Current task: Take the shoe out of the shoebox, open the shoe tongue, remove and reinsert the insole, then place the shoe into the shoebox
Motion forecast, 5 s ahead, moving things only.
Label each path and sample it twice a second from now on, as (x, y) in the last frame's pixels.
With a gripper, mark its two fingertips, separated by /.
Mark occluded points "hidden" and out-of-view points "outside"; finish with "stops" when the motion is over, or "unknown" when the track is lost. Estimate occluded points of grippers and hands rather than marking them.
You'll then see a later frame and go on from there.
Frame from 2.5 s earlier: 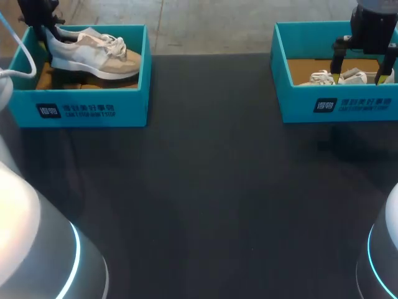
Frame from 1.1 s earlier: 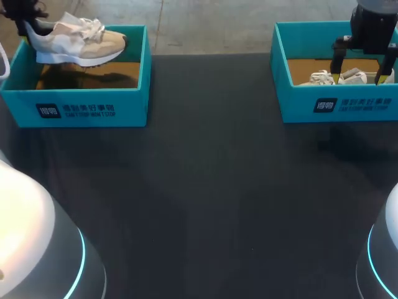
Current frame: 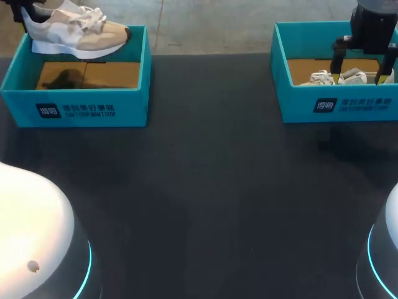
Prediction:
beige and white sneaker: (76, 33) (84, 40) (80, 58) (95, 84) (111, 110) (125, 130) (137, 148) (156, 168) (173, 180) (188, 186) (202, 192)
robot's left gripper: (28, 30)/(33, 31) (31, 42)/(37, 43) (23, 58)/(30, 58) (26, 79)/(32, 80) (49, 103)/(56, 104) (68, 127)/(74, 128) (67, 136)/(74, 137) (91, 160)/(98, 161) (114, 180)/(121, 181) (132, 188)/(139, 189) (142, 189)/(148, 189)

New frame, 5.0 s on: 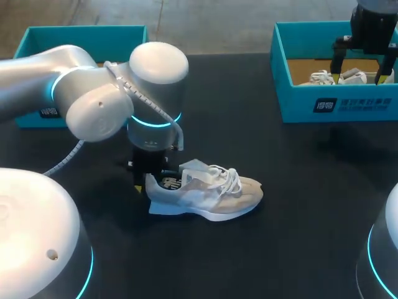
robot's left gripper: (142, 189)/(148, 189) (145, 191)/(151, 191) (144, 191)/(150, 192) (143, 190)/(149, 191) (132, 182)/(162, 185) (125, 170)/(160, 173) (112, 152)/(142, 164) (100, 157)/(122, 172) (95, 153)/(111, 173) (77, 138)/(80, 162) (83, 141)/(81, 166)

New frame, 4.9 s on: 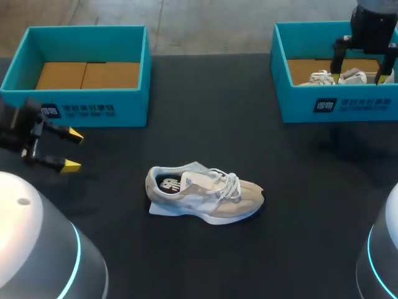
robot's left gripper: (81, 142)/(79, 166) (95, 143)/(92, 168) (94, 143)/(92, 169) (102, 150)/(96, 177) (118, 160)/(110, 189) (129, 169)/(120, 197) (131, 170)/(123, 198) (136, 174)/(130, 200) (143, 172)/(138, 199) (149, 174)/(143, 200) (149, 177)/(143, 203)

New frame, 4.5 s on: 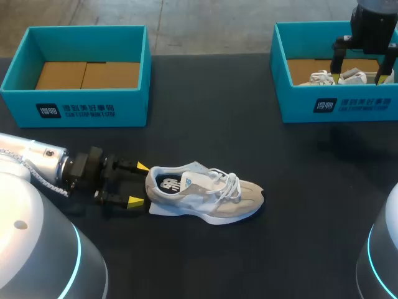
robot's left gripper: (149, 174)/(143, 200) (149, 177)/(143, 203) (148, 177)/(142, 203) (152, 179)/(145, 205) (158, 179)/(151, 205) (163, 178)/(155, 204) (167, 179)/(160, 205) (171, 180)/(164, 205) (175, 182)/(168, 207) (177, 183)/(172, 209) (178, 183)/(173, 208)

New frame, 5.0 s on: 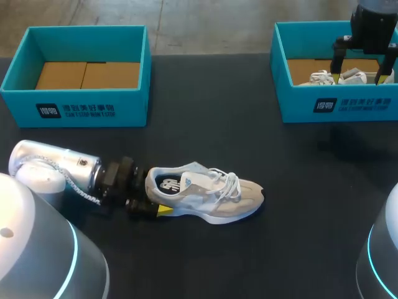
robot's right gripper: (338, 83)/(374, 84) (338, 83)/(374, 84) (328, 78)/(365, 80) (295, 81)/(332, 87) (255, 100)/(291, 111) (248, 111)/(284, 123) (248, 111)/(284, 123) (216, 141)/(252, 148) (193, 152)/(229, 159) (188, 157)/(224, 162) (169, 171)/(205, 169)

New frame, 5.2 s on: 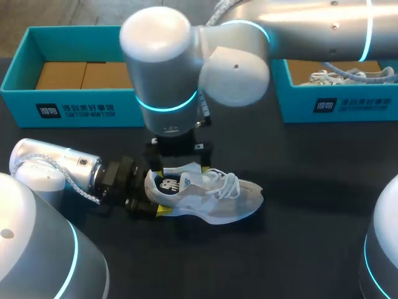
robot's right gripper: (164, 174)/(201, 171) (162, 179)/(197, 172) (168, 184)/(202, 173) (171, 183)/(204, 173) (178, 184)/(210, 174) (184, 185)/(216, 176) (186, 181)/(218, 173) (185, 185)/(216, 178) (193, 179)/(221, 172) (199, 177)/(215, 174) (196, 181)/(211, 179)

